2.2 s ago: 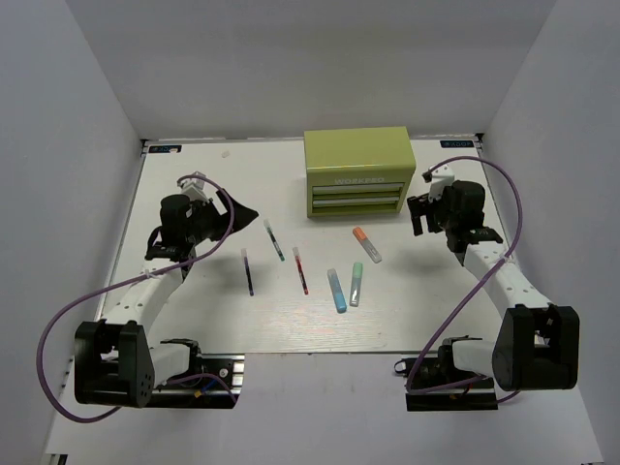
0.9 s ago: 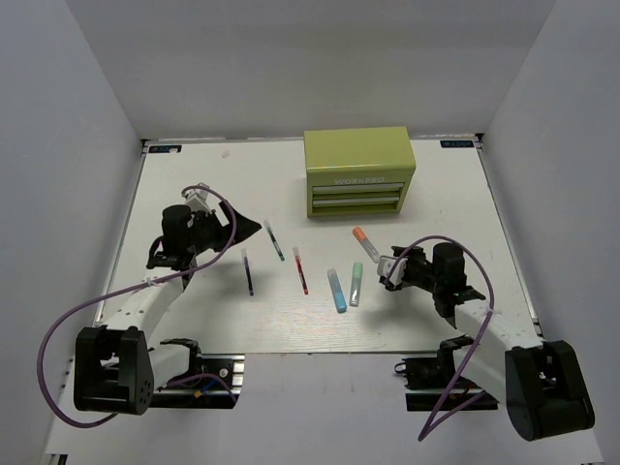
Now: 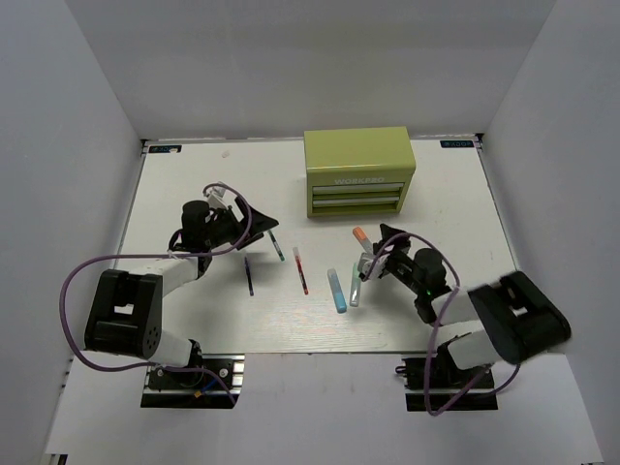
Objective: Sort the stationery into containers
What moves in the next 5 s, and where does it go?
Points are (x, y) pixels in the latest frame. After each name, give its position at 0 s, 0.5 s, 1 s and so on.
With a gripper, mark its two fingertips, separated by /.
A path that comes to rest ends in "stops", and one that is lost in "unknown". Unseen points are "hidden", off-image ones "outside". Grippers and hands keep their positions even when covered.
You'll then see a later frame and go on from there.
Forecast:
orange highlighter: (367, 244) (361, 244) (354, 244) stops
robot's right gripper: (374, 241)/(381, 224) (370, 230)/(373, 221) (367, 208)/(370, 199) (364, 196)/(367, 188) (362, 192)/(365, 184) (361, 191)/(364, 184) (361, 188)/(364, 183) (362, 187)/(364, 183) (363, 185)/(364, 183) (363, 186)/(364, 184) (365, 193)/(365, 192)

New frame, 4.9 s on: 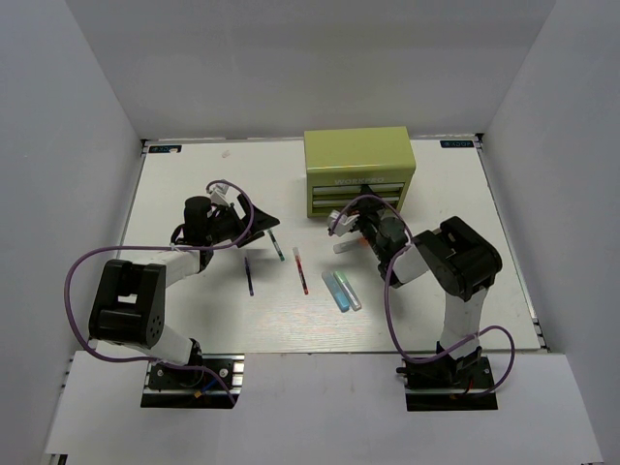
robot's right gripper: (363, 188)/(364, 186) (365, 207)/(365, 206) (359, 197)/(363, 188) (357, 196)/(360, 188) (356, 198)/(359, 190) (355, 194)/(358, 186) (354, 194)/(357, 186) (354, 193)/(357, 186) (352, 191)/(355, 183) stops

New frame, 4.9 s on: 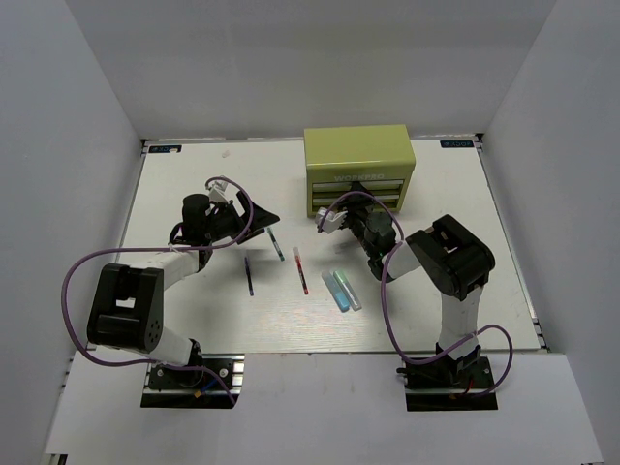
robot's left gripper: (264, 228)/(278, 218) (264, 228)/(278, 219) (264, 229)/(278, 219) (264, 229)/(278, 219) (264, 229)/(278, 219) (264, 229)/(278, 219) (265, 228)/(279, 219) (297, 226)/(308, 219) (330, 201)/(337, 191) (337, 204)/(343, 191) (339, 201)/(345, 188)
robot's right gripper: (353, 187)/(355, 180) (353, 187)/(355, 181) (354, 184)/(355, 182) (355, 186)/(356, 184) (355, 186)/(355, 184) (361, 208)/(361, 208) (363, 207)/(367, 196) (361, 188)/(387, 166) (354, 162)/(384, 144) (364, 157)/(380, 150) (366, 160)/(376, 155)

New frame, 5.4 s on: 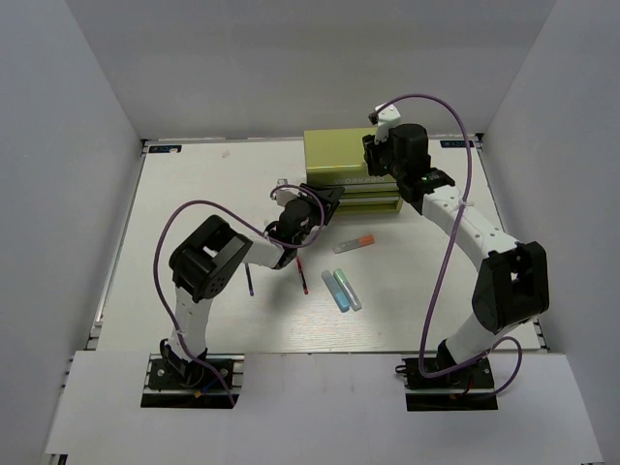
robot's left gripper: (338, 200)/(342, 188) (337, 198)/(341, 185) (340, 196)/(343, 184) (342, 192)/(343, 182) (344, 182)/(345, 178) (345, 182)/(345, 179) (345, 187)/(346, 184) (347, 190)/(347, 188) (348, 198)/(348, 196) (350, 206)/(351, 204) (352, 215)/(353, 213)
robot's right gripper: (366, 156)/(377, 151) (367, 156)/(378, 151) (367, 157)/(378, 152) (369, 157)/(380, 152) (376, 159)/(387, 153) (377, 160)/(388, 155) (376, 157)/(387, 151) stops

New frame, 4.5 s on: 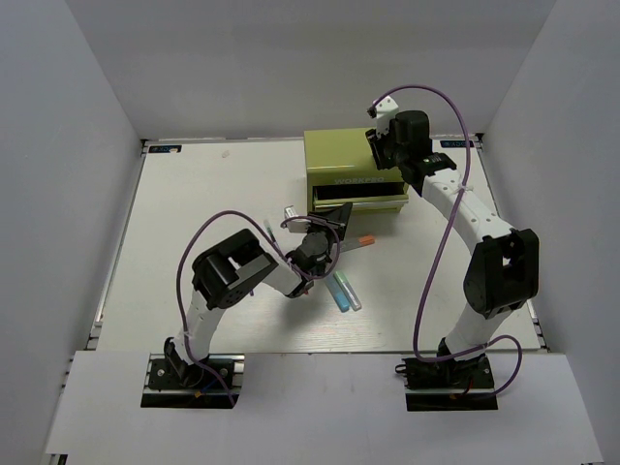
green highlighter: (348, 290) (348, 290) (348, 290) (348, 290) (348, 290) (348, 290) (348, 290) (348, 289) (353, 275) hidden (349, 203)
robot's left gripper: (350, 206)/(351, 204) (352, 215)/(353, 212) (353, 225)/(359, 210) (315, 236)/(325, 219) (279, 257)/(305, 243) (259, 275)/(289, 265) (253, 287)/(282, 277) (260, 281)/(287, 270) (273, 280)/(295, 266) (309, 270)/(323, 258) (323, 275)/(341, 254)
robot's right gripper: (375, 153)/(385, 148) (374, 154)/(386, 147) (370, 155)/(388, 145) (370, 199)/(390, 177) (366, 262)/(367, 251) (349, 298)/(354, 282) (345, 292)/(354, 280) (341, 290)/(350, 280) (344, 285)/(349, 280) (341, 214)/(345, 207) (341, 198)/(342, 190)

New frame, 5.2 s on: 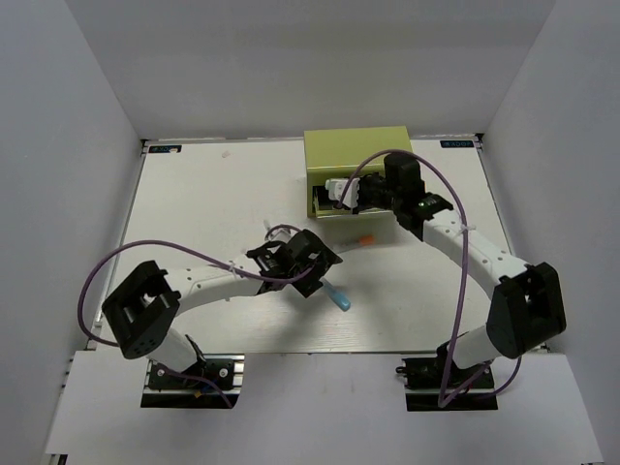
blue highlighter: (333, 293) (333, 293) (334, 292) (336, 292) (334, 284) (341, 229) (352, 195) (355, 188) (351, 195) stops
robot's left gripper: (322, 282)/(340, 260) (326, 290)/(345, 268) (326, 295)/(345, 274) (333, 295)/(347, 283) (332, 290)/(339, 285) (335, 230)/(342, 226) (351, 198)/(356, 192) (356, 188)/(360, 182) (353, 192)/(362, 177) (343, 197)/(350, 192) (258, 265)/(278, 252)
robot's right gripper: (342, 188)/(343, 180) (346, 196)/(346, 188) (350, 200)/(351, 183) (355, 199)/(359, 182) (361, 209)/(368, 188) (381, 222)/(381, 222) (390, 227)/(390, 227) (396, 231)/(396, 230) (395, 233)/(398, 227) (381, 261)/(383, 241) (370, 250)/(368, 237)

